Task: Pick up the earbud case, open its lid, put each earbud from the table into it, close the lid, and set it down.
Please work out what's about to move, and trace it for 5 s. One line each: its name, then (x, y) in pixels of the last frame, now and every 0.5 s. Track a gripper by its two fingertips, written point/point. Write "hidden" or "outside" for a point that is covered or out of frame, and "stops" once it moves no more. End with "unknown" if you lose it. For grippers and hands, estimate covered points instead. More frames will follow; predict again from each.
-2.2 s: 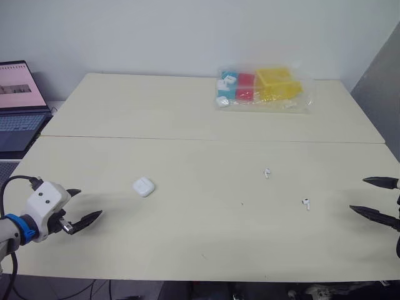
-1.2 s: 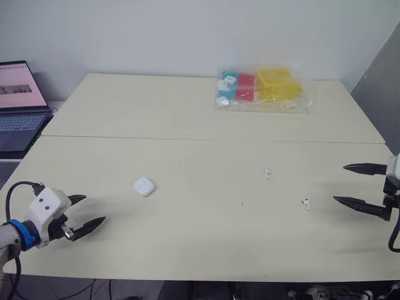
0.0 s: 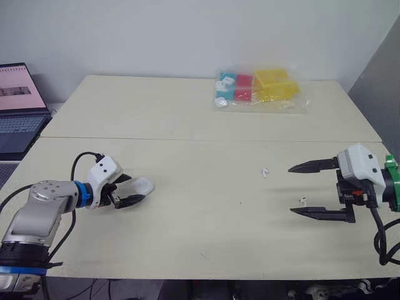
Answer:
white earbud case: (143, 186) (143, 186) (150, 188) (179, 186) (220, 181) (227, 181) (228, 179) (229, 179) (234, 182) (238, 182) (241, 182)
left gripper: (132, 178)/(146, 196) (139, 177)/(152, 194) (147, 179)/(158, 197) (177, 176)/(185, 197) (220, 169)/(225, 194) (229, 169)/(229, 196) (229, 167)/(229, 194) (228, 165)/(229, 194) (220, 165)/(223, 199) (226, 166)/(231, 198) (232, 166)/(239, 197)
right gripper: (288, 171)/(290, 209) (281, 172)/(284, 211) (280, 172)/(282, 212) (275, 170)/(273, 204) (257, 172)/(246, 193) (238, 180)/(225, 192) (235, 181)/(223, 189) (236, 180)/(224, 188) (240, 182)/(230, 192) (242, 179)/(236, 191) (244, 177)/(241, 190)

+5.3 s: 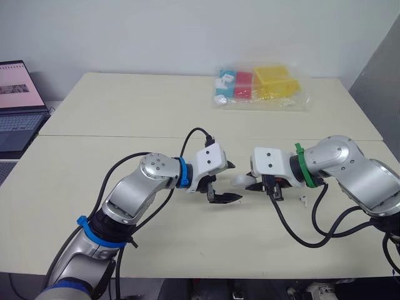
white earbud case: (244, 182) (243, 184) (242, 186) (238, 185) (230, 171) (233, 170) (233, 169) (234, 170) (233, 169) (227, 164) (231, 167)
left gripper: (236, 167)/(243, 197) (236, 173)/(242, 194) (236, 179)/(241, 191) (231, 179)/(236, 191) (225, 169)/(231, 178) (228, 168)/(234, 177) (228, 167)/(234, 177) (229, 171)/(235, 180) (227, 170)/(233, 179) (222, 166)/(229, 174) (226, 169)/(232, 178)
right gripper: (246, 175)/(244, 189) (245, 177)/(244, 191) (245, 179)/(244, 193) (258, 169)/(261, 198) (261, 148)/(260, 182) (240, 144)/(239, 177) (236, 142)/(234, 174) (236, 135)/(233, 167) (249, 136)/(244, 166) (297, 149)/(283, 172) (308, 181)/(289, 194)

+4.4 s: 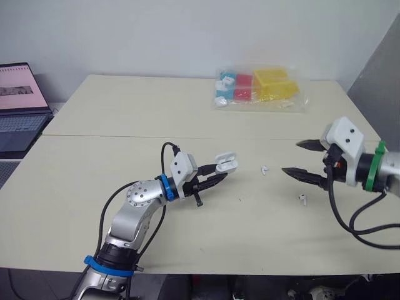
white earbud case: (226, 164) (230, 167) (230, 167) (229, 167) (227, 171) (224, 174) (221, 176) (221, 175) (225, 176) stops
white earbud: (305, 202) hidden hidden hidden hidden (311, 208) (312, 208) stops
left gripper: (221, 166)/(228, 174) (225, 168)/(231, 177) (225, 169)/(231, 178) (224, 169)/(231, 178) (222, 173)/(228, 181) (219, 176)/(225, 185) (216, 177)/(222, 186) (215, 177)/(222, 185) (219, 178)/(226, 186) (222, 178)/(229, 186) (222, 178)/(229, 186)
right gripper: (296, 144)/(282, 169) (306, 177)/(288, 191) (309, 186)/(289, 198) (303, 194)/(294, 198) (304, 199)/(300, 204) (305, 204)/(305, 211) (306, 205)/(308, 212) (302, 193)/(309, 215) (309, 193)/(314, 217) (312, 197)/(316, 217) (311, 201)/(313, 214)

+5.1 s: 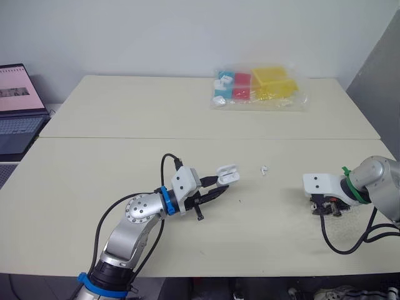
white earbud case: (227, 176) (228, 175) (233, 163) (234, 156) (233, 153) (233, 153) (234, 154) (233, 153) (229, 152) stops
white earbud: (314, 209) (309, 202) (266, 154) (244, 132) (238, 144) (240, 145) (240, 149) (239, 151) (235, 151) stops
left gripper: (223, 178)/(229, 186) (223, 177)/(229, 185) (227, 166)/(235, 174) (229, 158)/(236, 166) (228, 156)/(236, 164) (228, 156)/(236, 164) (229, 157)/(237, 164) (228, 156)/(236, 163) (225, 155)/(232, 163) (223, 156)/(231, 163) (222, 157)/(230, 165)
right gripper: (311, 201)/(312, 213) (306, 198)/(307, 206) (262, 149)/(261, 159) (244, 126)/(238, 134) (238, 138)/(232, 145) (241, 139)/(234, 146) (241, 144)/(235, 150) (260, 135)/(249, 149) (270, 153)/(257, 162) (267, 159)/(260, 165) (263, 157)/(258, 162)

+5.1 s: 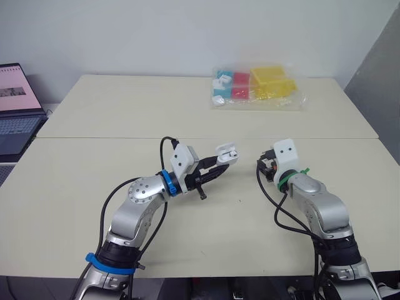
white earbud case: (227, 154) (227, 155) (226, 156) (226, 159) (225, 162) (224, 165) (225, 166) (226, 164) (226, 163) (228, 158) (231, 150)
white earbud: (233, 154) (233, 154) (233, 156) (232, 158) (231, 162) (230, 164) (231, 164) (233, 163) (233, 162) (234, 157) (237, 149)
white earbud: hidden (263, 168) (265, 174) (283, 191) (306, 205) (309, 206) (308, 205) (307, 203) (306, 202) (290, 181) (251, 131)
left gripper: (222, 157)/(229, 165) (222, 158)/(229, 166) (221, 159)/(229, 166) (221, 161)/(228, 169) (220, 165)/(228, 172) (219, 168)/(226, 175) (220, 168)/(228, 175) (222, 167)/(229, 174) (222, 166)/(230, 173) (223, 162)/(231, 168) (226, 153)/(234, 160)
right gripper: (262, 156)/(257, 161) (263, 160)/(256, 169) (264, 170)/(260, 176) (281, 187)/(279, 194) (300, 197)/(302, 208) (299, 188)/(302, 205) (304, 192)/(305, 211) (304, 194)/(305, 209) (303, 196)/(304, 205) (287, 177)/(287, 185) (249, 126)/(246, 136)

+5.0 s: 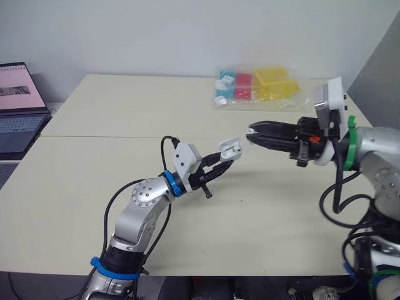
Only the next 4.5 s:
white earbud case: (231, 150) (231, 146) (231, 143) (229, 143) (229, 143) (229, 144) (231, 145) (235, 151) (240, 157) (242, 161)
white earbud: (251, 131) (238, 131) (227, 131) (228, 136) (226, 140) (226, 143) (227, 144) hidden hidden hidden
left gripper: (226, 153)/(234, 160) (226, 149)/(234, 156) (227, 146)/(235, 153) (225, 146)/(233, 153) (225, 147)/(233, 153) (225, 147)/(233, 154) (227, 149)/(234, 156) (230, 153)/(238, 160) (234, 157)/(242, 165) (235, 159)/(243, 167)
right gripper: (249, 126)/(246, 136) (237, 126)/(231, 134) (227, 126)/(220, 133) (228, 130)/(221, 136) (225, 134)/(220, 140) (232, 134)/(221, 146) (240, 132)/(224, 148) (240, 137)/(230, 149) (240, 142)/(236, 149) (241, 147)/(240, 151)

